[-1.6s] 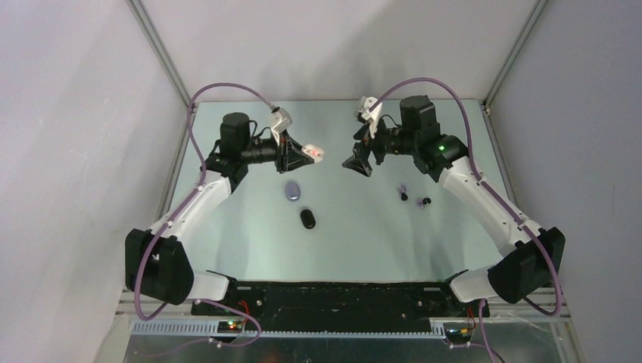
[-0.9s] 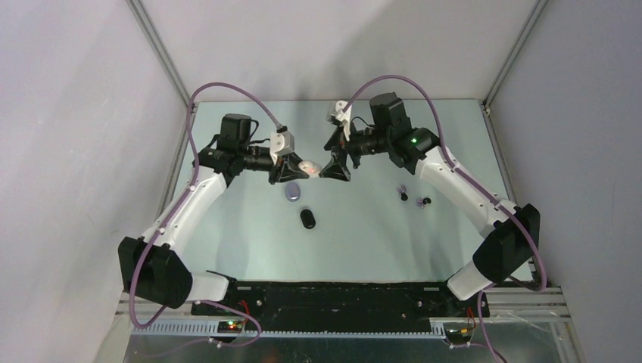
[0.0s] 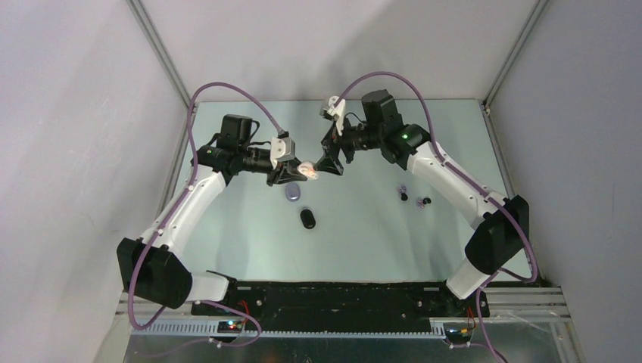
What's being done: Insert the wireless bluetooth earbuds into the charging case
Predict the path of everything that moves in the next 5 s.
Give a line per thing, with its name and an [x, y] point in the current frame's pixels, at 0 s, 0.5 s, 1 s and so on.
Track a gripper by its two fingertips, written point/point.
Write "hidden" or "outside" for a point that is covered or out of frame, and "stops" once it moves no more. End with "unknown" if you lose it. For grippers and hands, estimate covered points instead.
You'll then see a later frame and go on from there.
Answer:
white charging case: [308, 170] [309, 170] [309, 170] [309, 170] [310, 170] [310, 170] [309, 170] [311, 161] [302, 152] [283, 170] [270, 183]
robot's left gripper: [308, 172]/[308, 177] [309, 172]/[309, 177] [309, 172]/[309, 177] [309, 174]/[309, 179] [309, 174]/[308, 179] [309, 173]/[308, 178] [309, 173]/[308, 178] [312, 164]/[312, 168] [305, 153]/[308, 155] [273, 184]/[276, 183] [252, 188]/[274, 179]
robot's right gripper: [314, 167]/[321, 144] [317, 167]/[323, 144] [316, 176]/[320, 151] [317, 172]/[322, 148] [318, 177]/[320, 152] [316, 176]/[318, 158] [316, 177]/[318, 159] [314, 184]/[316, 155] [332, 176]/[342, 150] [363, 190]/[378, 175] [357, 193]/[370, 176]

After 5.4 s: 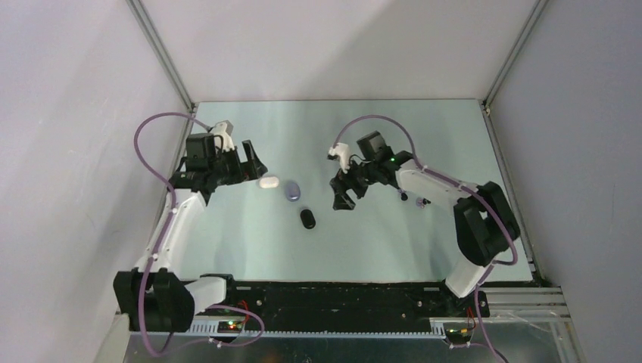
black charging case: [308, 219] [308, 219] [308, 219] [308, 219] [320, 217] [359, 220] [364, 222] [364, 222] [359, 223] [358, 222] [346, 159]
robot's left gripper: [242, 174]/[265, 169] [231, 193]/[253, 181] [229, 196]/[249, 181] [231, 199]/[249, 184] [236, 195]/[253, 182] [251, 179]/[269, 171] [258, 174]/[276, 167] [261, 171]/[279, 166] [262, 172]/[280, 167] [262, 171]/[280, 167] [264, 158]/[282, 155]
robot's right gripper: [334, 207]/[344, 189] [313, 220]/[321, 204] [307, 229]/[319, 214] [305, 225]/[315, 217] [320, 223]/[326, 216] [366, 226]/[363, 216] [375, 230]/[368, 214] [375, 229]/[373, 211] [360, 233]/[358, 215] [360, 227]/[359, 219] [338, 160]/[342, 153]

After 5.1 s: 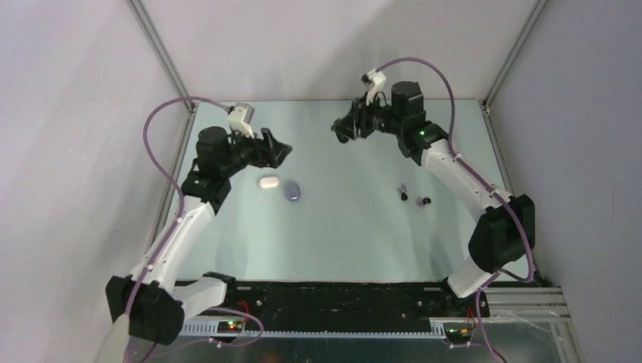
black charging case: [341, 132] [326, 102] [323, 95] [319, 94] [314, 89] [309, 106] [314, 102] [317, 103] [318, 106] [339, 95] [337, 105]
robot's left gripper: [272, 143]/[291, 147] [293, 108]/[314, 120] [308, 93]/[324, 103] [319, 95]/[325, 99] [313, 94]/[316, 97] [304, 109]/[305, 112] [310, 102]/[311, 103] [314, 104]/[315, 105] [318, 108]/[318, 109] [295, 90]/[309, 113] [294, 92]/[306, 112]
robot's right gripper: [333, 127]/[340, 123] [322, 88]/[329, 88] [320, 82]/[325, 82] [316, 84]/[321, 84] [315, 88]/[329, 84] [337, 104]/[342, 105] [323, 117]/[323, 118] [321, 113]/[320, 114] [320, 113]/[320, 113] [338, 102]/[338, 102] [341, 112]/[341, 108]

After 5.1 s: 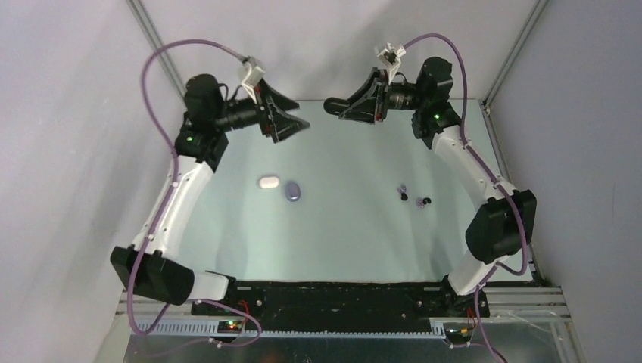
black charging case: [336, 106] [315, 118] [314, 118] [313, 118] [313, 116] [316, 122] [314, 135] [312, 143] stops
robot's left gripper: [300, 105]/[309, 122] [311, 120]/[312, 132] [311, 119]/[312, 128] [314, 120]/[315, 126] [315, 118]/[315, 122] [315, 118]/[315, 122] [315, 137]/[316, 141] [309, 148]/[309, 153] stops
robot's right gripper: [339, 113]/[338, 109] [319, 125]/[318, 119] [315, 127]/[315, 121] [314, 127]/[313, 121] [314, 123]/[313, 118] [312, 127]/[312, 113] [317, 136]/[317, 115] [320, 147]/[322, 133] [313, 155]/[315, 139] [319, 137]/[323, 126] [332, 130]/[336, 116]

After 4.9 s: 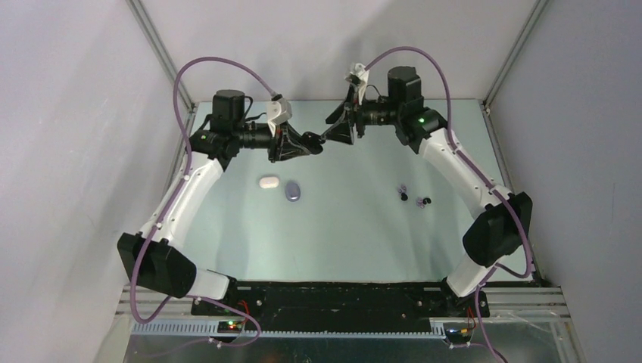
black charging case: [313, 142] [315, 138] [313, 138] [310, 146] [308, 149] [308, 150] [307, 151] [307, 152] [305, 160] stops
black earbud: [404, 197] [404, 197] [404, 197] [404, 197] [404, 197] [397, 193] [384, 187] [372, 182] [341, 171] [313, 163] [308, 162]
robot's left gripper: [309, 145]/[310, 150] [313, 144]/[314, 147] [311, 140]/[312, 144] [307, 151]/[308, 154] [305, 153]/[307, 157] [304, 152]/[306, 155] [304, 153]/[306, 157] [304, 155]/[305, 159] [302, 166]/[303, 171] stops
robot's right gripper: [322, 135]/[326, 121] [375, 148]/[379, 141] [407, 189]/[408, 188] [403, 193]/[405, 193] [405, 193]/[407, 193] [405, 194]/[410, 195] [403, 194]/[404, 194] [375, 177]/[375, 177] [337, 161]/[337, 161] [310, 161]/[310, 161] [303, 156]/[303, 156]

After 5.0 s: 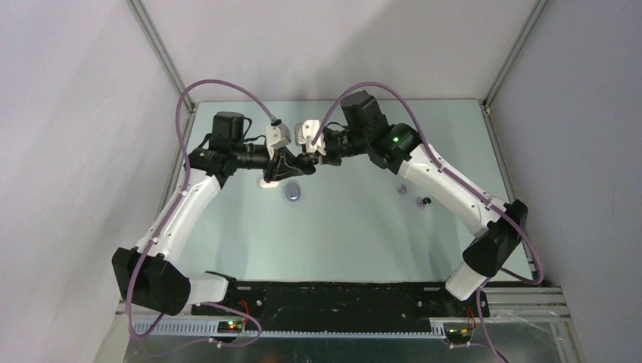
robot's right gripper: [303, 157]/[303, 157] [303, 158]/[303, 158] [301, 159]/[301, 159] [307, 160]/[307, 150] [378, 149]/[379, 143] [423, 197]/[425, 194] [428, 197]/[430, 194] [427, 200]/[431, 196] stops

